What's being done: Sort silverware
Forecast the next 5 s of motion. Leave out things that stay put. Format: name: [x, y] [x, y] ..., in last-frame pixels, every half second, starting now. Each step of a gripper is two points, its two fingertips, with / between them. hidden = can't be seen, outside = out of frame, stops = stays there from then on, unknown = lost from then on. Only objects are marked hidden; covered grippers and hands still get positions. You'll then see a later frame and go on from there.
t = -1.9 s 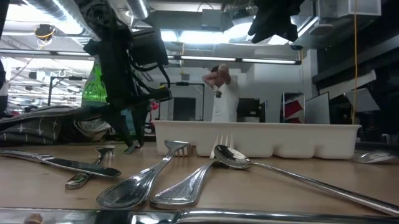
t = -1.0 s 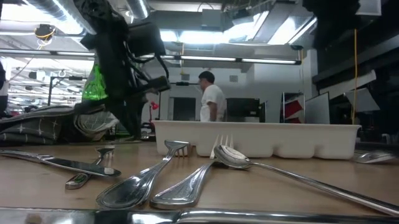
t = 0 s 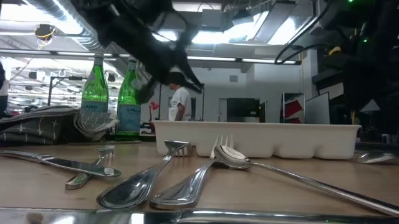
silver spoon: [382, 157] [382, 157] [382, 157] [382, 157] [382, 157] [382, 157] [382, 157] [382, 157] [379, 157] [378, 151] [377, 112]
robot's left gripper: [204, 93]/[204, 93] [214, 125]/[215, 125] [209, 130]/[210, 130] [207, 133]/[213, 127] [220, 113]/[225, 107] [221, 107]/[226, 100] [221, 107]/[226, 100] [222, 106]/[226, 100] [222, 106]/[227, 99] [224, 104]/[229, 97] [237, 67]/[240, 59]
robot's right gripper: [345, 109]/[353, 111] [320, 99]/[327, 103] [319, 96]/[325, 101] [336, 96]/[339, 101] [378, 96]/[375, 102] outside/[396, 116] outside/[396, 143] outside/[389, 154] outside/[391, 166] outside/[398, 161] outside

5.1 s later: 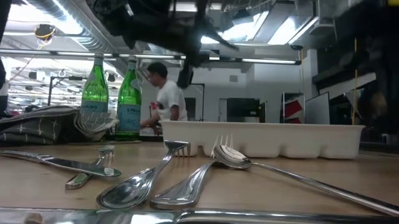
silver spoon: [377, 103] [313, 69] [249, 36] [209, 17] [206, 20] [205, 17] [202, 26] [195, 61] [188, 97] [185, 115] hidden
robot's left gripper: [236, 54]/[238, 46] [194, 29]/[196, 22] outside [180, 4]/outside outside outside outside [178, 24]/[178, 24] [185, 87]/[185, 87] [182, 113]/[182, 113] [176, 119]/[180, 117]
robot's right gripper: [395, 111]/[394, 111] [278, 34]/[278, 35] outside outside outside outside outside outside/[214, 12] [246, 32]/[248, 40] [271, 40]/[273, 50] [269, 43]/[273, 53]

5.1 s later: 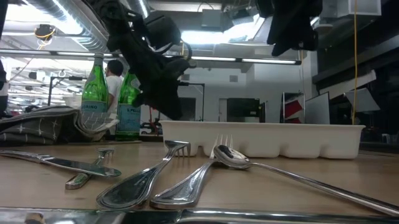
silver fork: hidden hidden hidden hidden hidden hidden hidden [28, 70] [103, 65] [185, 65] [232, 62]
robot's left gripper: [176, 119]/[180, 117] [174, 106]/[177, 102] [108, 89]/[111, 85] outside outside outside outside outside [131, 42]/[131, 42] [160, 74]/[160, 74] [188, 64]/[188, 64]
robot's right gripper: [270, 46]/[274, 56] [272, 55]/[277, 69] [283, 104]/[291, 115] [269, 100]/[278, 113] [269, 100]/[278, 113] [271, 100]/[279, 113] [271, 100]/[279, 113] [274, 82]/[281, 98] [253, 39]/[258, 55] [227, 53]/[233, 64] [206, 46]/[209, 56]

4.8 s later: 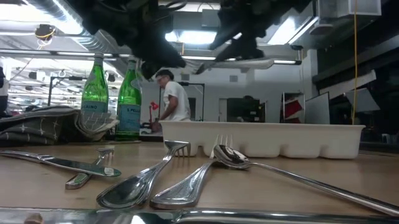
silver fork: [229, 65] [235, 57] [241, 49] [237, 50] [229, 70] hidden hidden hidden hidden hidden hidden
robot's left gripper: [185, 65]/[185, 65] [190, 63]/[190, 63] [195, 55]/[195, 55] [195, 58]/[195, 56] [171, 71]/[173, 63] [165, 72]/[167, 65] [160, 77]/[163, 70] [153, 83]/[156, 76] [145, 74]/[148, 64] [91, 76]/[94, 63] [25, 59]/[18, 39]
robot's right gripper: [210, 47]/[214, 58] [199, 47]/[202, 57] [196, 54]/[198, 62] [197, 60]/[197, 61] [202, 76]/[203, 77] [209, 112]/[209, 112] [206, 132]/[207, 132] [209, 136]/[210, 137] [206, 137]/[212, 139] [214, 127]/[220, 129] [227, 120]/[232, 123]

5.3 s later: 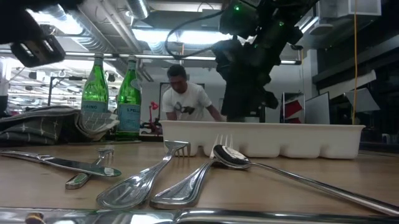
silver fork: hidden hidden hidden hidden hidden hidden hidden hidden hidden [58, 54] [186, 23]
robot's left gripper: outside outside outside outside outside outside outside outside outside [90, 43]/[90, 43] [206, 18]/[206, 18]
robot's right gripper: [223, 113]/[228, 118] [186, 60]/[189, 70] [180, 31]/[183, 44] [179, 25]/[182, 39] [179, 25]/[182, 39] [179, 25]/[182, 39] [179, 25]/[182, 39] [179, 25]/[182, 39] [179, 25]/[182, 38] outside [236, 2]/[237, 11]

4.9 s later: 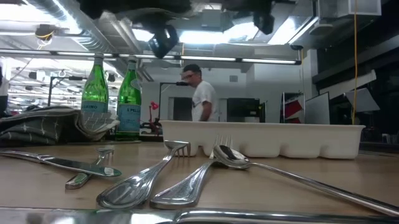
silver fork: [178, 14] [219, 62] [211, 116] hidden hidden hidden hidden hidden hidden hidden hidden
robot's left gripper: [193, 10]/[193, 10] [213, 55]/[213, 55] [210, 112]/[210, 112] [207, 126]/[208, 125] [207, 119]/[212, 113] [183, 69]/[184, 62] [134, 57]/[133, 47] [109, 66]/[106, 57] [101, 65]/[98, 55] stops
robot's right gripper: outside/[228, 8] [253, 17]/[255, 23] [257, 21]/[259, 27] [258, 20]/[259, 27] [257, 26]/[259, 34] [273, 31]/[277, 42] [266, 89]/[274, 101] [249, 125]/[259, 134] [264, 145]/[273, 151] [254, 142]/[264, 148] [255, 153]/[265, 160]

